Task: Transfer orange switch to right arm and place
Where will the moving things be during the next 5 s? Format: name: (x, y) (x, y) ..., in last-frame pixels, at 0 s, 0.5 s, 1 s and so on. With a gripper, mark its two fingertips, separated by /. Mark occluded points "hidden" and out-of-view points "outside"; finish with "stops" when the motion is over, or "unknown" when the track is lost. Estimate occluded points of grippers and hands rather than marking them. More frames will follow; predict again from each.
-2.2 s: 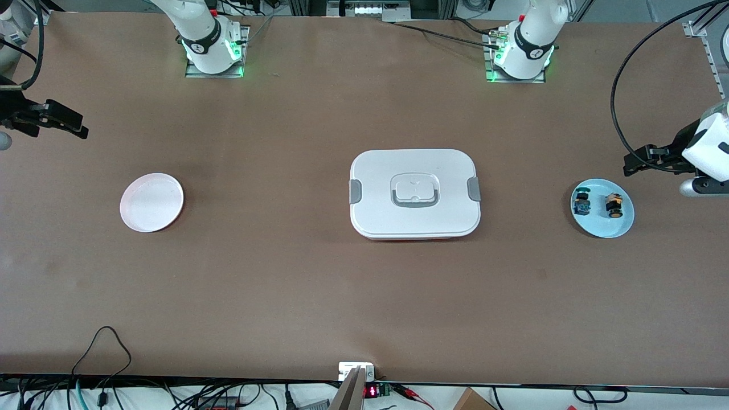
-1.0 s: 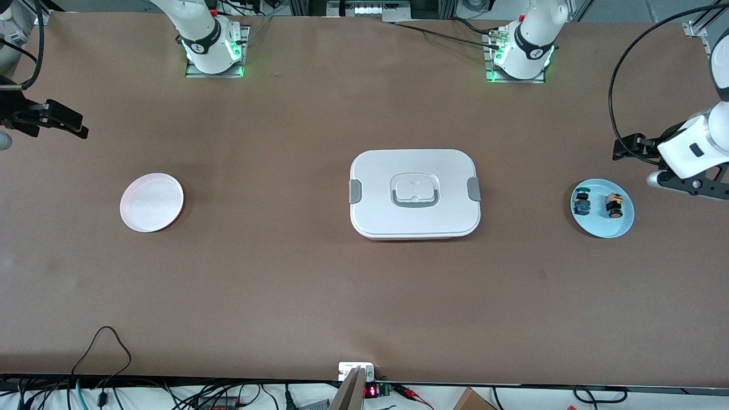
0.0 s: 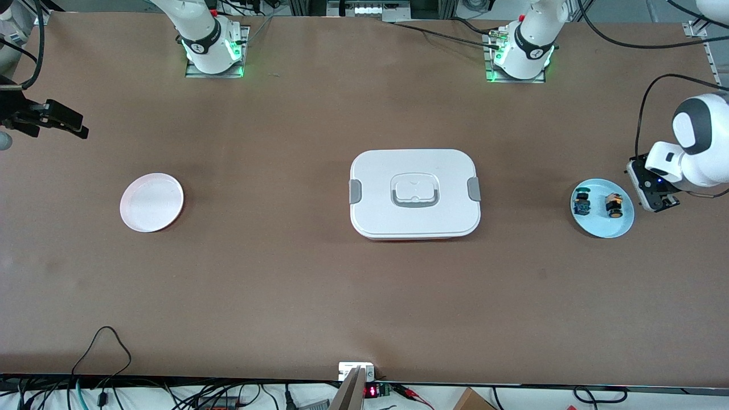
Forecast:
robot's left gripper: (628, 174)/(641, 203) (627, 187)/(631, 216) (624, 193)/(626, 221) (622, 194)/(624, 222) (619, 195)/(621, 222) (615, 197)/(616, 224) (619, 200)/(619, 228) (615, 199)/(615, 227) (614, 202)/(615, 226) (617, 204)/(618, 225) (621, 202)/(622, 224)
robot's right gripper: (40, 133)/(85, 135) (41, 134)/(85, 136) (40, 138)/(85, 140) (40, 138)/(85, 140) (41, 138)/(86, 140) (42, 138)/(87, 139) (46, 140)/(91, 142) (63, 151)/(105, 152) stops

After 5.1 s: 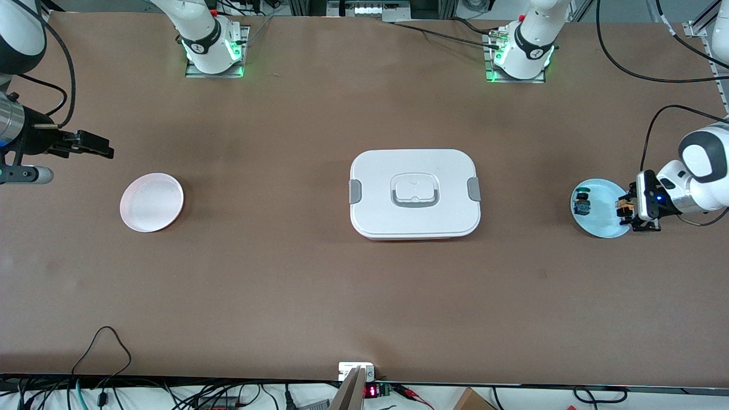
orange switch: (624, 210) (554, 203) (438, 188) (329, 163) (265, 141) (239, 128) stops
robot's left gripper: (620, 201)/(622, 223) (560, 189)/(556, 214) (437, 169)/(428, 200) (320, 141)/(315, 175) (256, 121)/(258, 156) (232, 110)/(237, 146) stops
robot's right gripper: (70, 154)/(110, 154) (89, 151)/(122, 151) (130, 144)/(152, 137) (179, 134)/(185, 123) (204, 138)/(201, 132) (218, 136)/(211, 141) (226, 132)/(218, 139) (236, 130)/(230, 137) (248, 129)/(244, 135) (249, 127)/(248, 130) (249, 127)/(247, 130)

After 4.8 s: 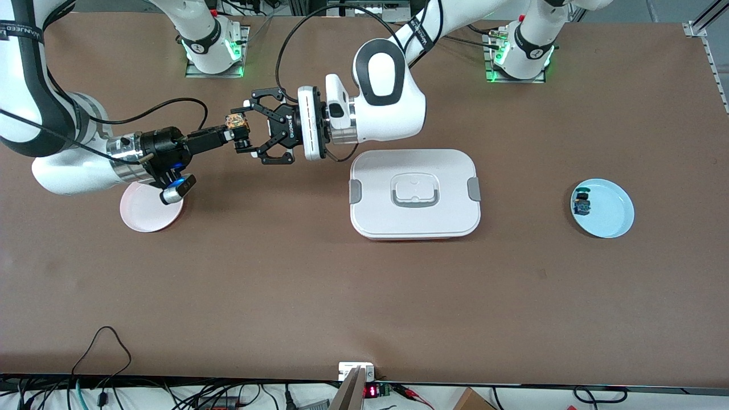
orange switch: (238, 131) (236, 133) (221, 130) (206, 127) (179, 126) (147, 157) (131, 183) (131, 196) (139, 198) (147, 195) (153, 195)
robot's left gripper: (231, 114)/(237, 149) (239, 117)/(248, 163) (312, 189)/(322, 236) (434, 237)/(440, 281) (571, 265)/(588, 306) (634, 264)/(660, 303) (685, 226)/(728, 260) (660, 159)/(707, 171) (622, 128)/(670, 132) (598, 142)/(643, 143) (608, 135)/(651, 134)
robot's right gripper: (249, 127)/(247, 129) (248, 130)/(246, 132) (237, 126)/(234, 129) (215, 126)/(215, 126) (183, 128)/(188, 125) (142, 157)/(151, 151) (126, 188)/(133, 178) (126, 201)/(131, 191) (135, 205)/(139, 195) (145, 200)/(147, 190) (150, 200)/(153, 190)

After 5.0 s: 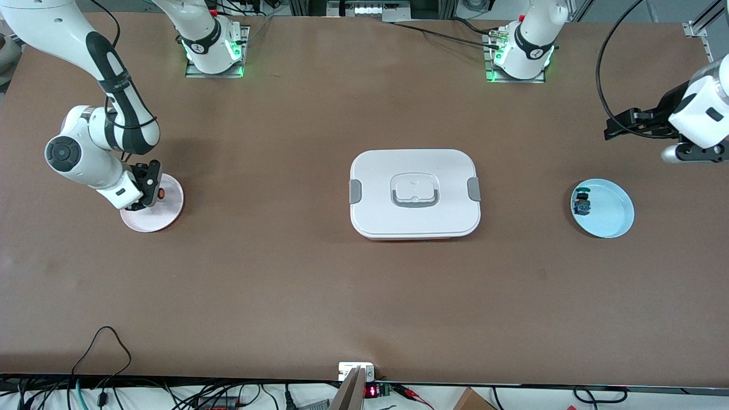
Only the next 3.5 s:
robot's left gripper: (607, 136)/(650, 134) (606, 135)/(648, 133) (603, 144)/(646, 144) (607, 148)/(651, 146) (608, 153)/(651, 151) stops
robot's right gripper: (150, 200)/(153, 190) (146, 207)/(153, 184) (124, 214)/(139, 185) (104, 207)/(132, 184) (104, 171)/(139, 168) (45, 146)/(88, 146) (33, 135)/(78, 138) (38, 118)/(81, 120)

